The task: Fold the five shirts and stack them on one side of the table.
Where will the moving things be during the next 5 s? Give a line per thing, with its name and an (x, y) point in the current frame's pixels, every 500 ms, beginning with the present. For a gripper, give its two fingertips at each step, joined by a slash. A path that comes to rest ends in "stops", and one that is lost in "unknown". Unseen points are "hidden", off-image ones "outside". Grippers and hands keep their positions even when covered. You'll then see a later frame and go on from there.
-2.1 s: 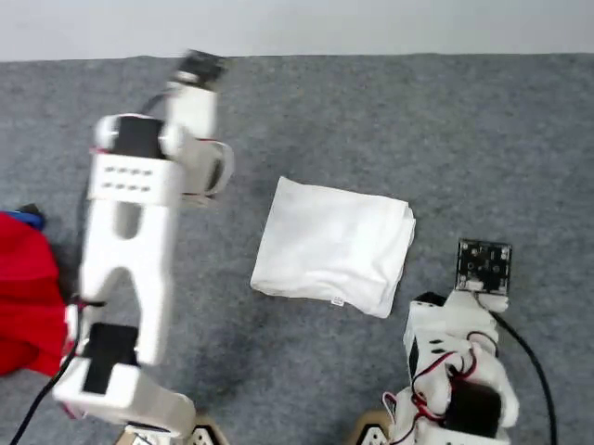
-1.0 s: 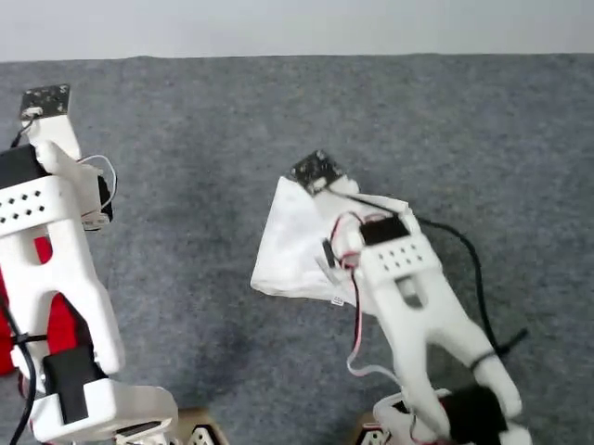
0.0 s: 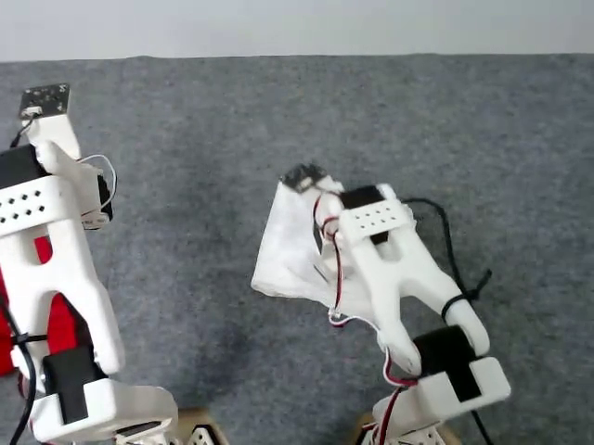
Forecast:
left gripper: (95, 226)/(78, 230) (95, 226)/(78, 230) (95, 226)/(78, 230) (87, 230)/(71, 234) (87, 231)/(71, 235) (87, 231)/(71, 235) (89, 236)/(73, 240) stops
right gripper: (330, 274)/(342, 266) (311, 268)/(323, 259) (291, 261)/(303, 252) (363, 231)/(380, 227) (391, 232)/(408, 231) (394, 227)/(410, 227) (399, 224)/(410, 224) (400, 220)/(409, 220) (399, 212)/(407, 212) (398, 197)/(408, 196) (390, 206)/(408, 203)

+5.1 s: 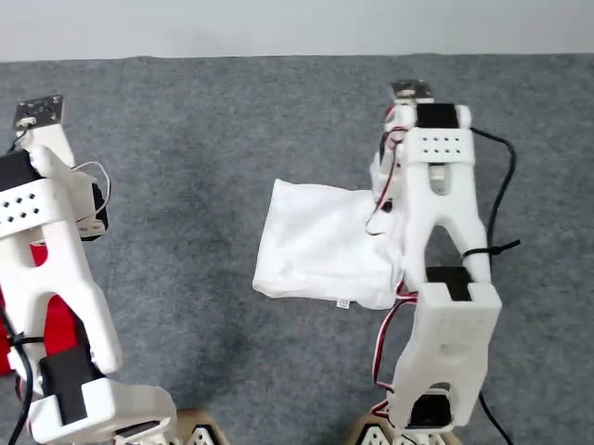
folded white shirt: (335, 243) (335, 243) (335, 244) (336, 247) (336, 247) (336, 246) (335, 244) (358, 227) (389, 205) (392, 200) (392, 200)
right gripper: (389, 208)/(408, 205) (361, 237)/(381, 232) (372, 270)/(387, 264) (382, 275)/(398, 273) (378, 252)/(395, 253) (375, 237)/(391, 239) (374, 234)/(385, 235) (394, 215)/(403, 213) (423, 188)/(432, 182) (430, 168)/(447, 162) (447, 148)/(471, 152)

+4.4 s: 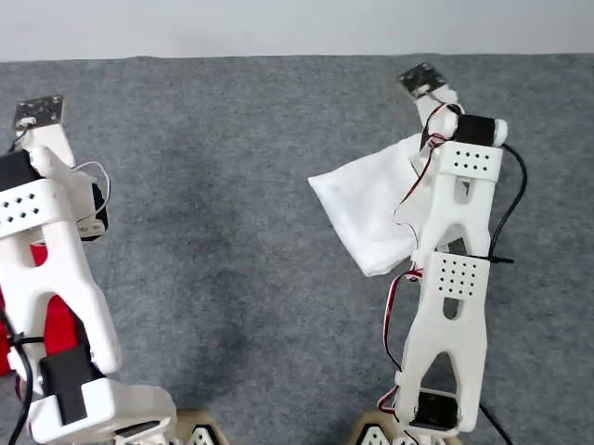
folded white shirt: (392, 200) (392, 200) (392, 200) (392, 200) (391, 200) (391, 198) (395, 201) (437, 217) (510, 236) (558, 247) (584, 256)
right gripper: (427, 172)/(442, 164) (444, 152)/(466, 154) (447, 149)/(474, 160) (400, 203)/(427, 217) (385, 209)/(408, 225) (389, 210)/(401, 219) (402, 212)/(410, 217) (454, 220)/(462, 224) (531, 230)/(539, 234) (574, 242)/(582, 247) (585, 252)/(592, 257)

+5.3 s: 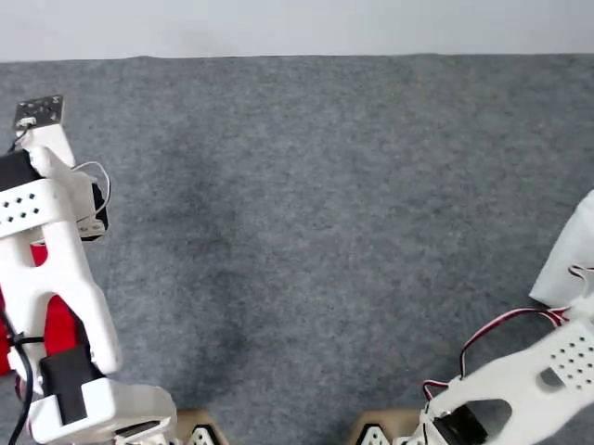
left gripper: (90, 238)/(73, 242) (90, 238)/(73, 242) (93, 246)/(76, 248) (94, 249)/(77, 251) (94, 249)/(77, 251) (94, 249)/(77, 251) (94, 249)/(77, 251) (94, 249)/(77, 251) (94, 249)/(77, 251) (77, 240)/(60, 243) (60, 255)/(43, 252)
right gripper: outside outside outside outside outside outside outside outside (571, 181)/(591, 192) (554, 191)/(577, 200) (531, 266)/(552, 273)

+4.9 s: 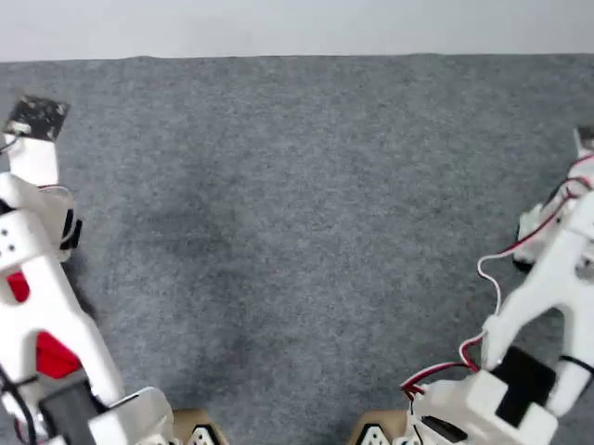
red shirt: (24, 299) (24, 299) (24, 299) (25, 299) (26, 299) (27, 299) (27, 299) (28, 299) (28, 298) (29, 298) (70, 295)
left gripper: (62, 254)/(46, 252) (52, 260)/(31, 252) (42, 267)/(17, 252) (38, 265)/(22, 256) (36, 256)/(20, 249) (36, 248)/(10, 239) (37, 257)/(18, 249) (38, 266)/(25, 259) (37, 266)/(29, 260) (33, 253)/(26, 248) (145, 218)/(137, 214)
right gripper: (529, 263)/(550, 271) (540, 277)/(560, 285) (550, 290)/(569, 299) stops

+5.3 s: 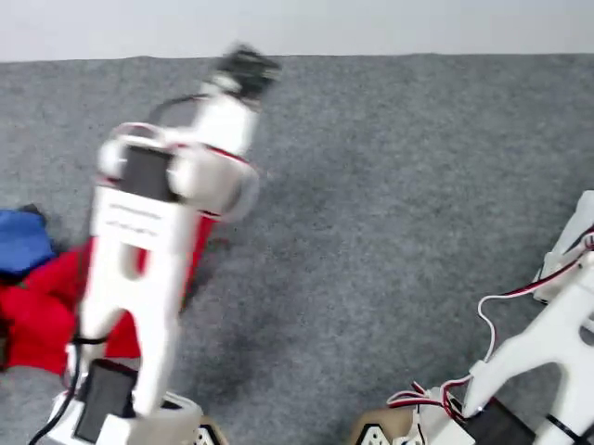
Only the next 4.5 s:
red shirt: (95, 293) (105, 293) (115, 293) (123, 293) (123, 293) (123, 291) (123, 281) (144, 279) (169, 276) (179, 274)
left gripper: (213, 197)/(204, 194) (187, 230)/(171, 222) (161, 262)/(137, 249) (131, 300)/(102, 282) (106, 346)/(78, 319) (102, 349)/(83, 330) (93, 315)/(85, 308) (181, 266)/(173, 259) (268, 223)/(235, 210) (276, 196)/(224, 182)
right gripper: (552, 293)/(571, 301) (537, 292)/(556, 299) (522, 291)/(542, 297) (510, 290)/(530, 296) (510, 290)/(530, 296) (510, 290)/(530, 296) (510, 290)/(531, 296) (510, 290)/(531, 296) (510, 290)/(531, 296) (455, 275)/(476, 277)

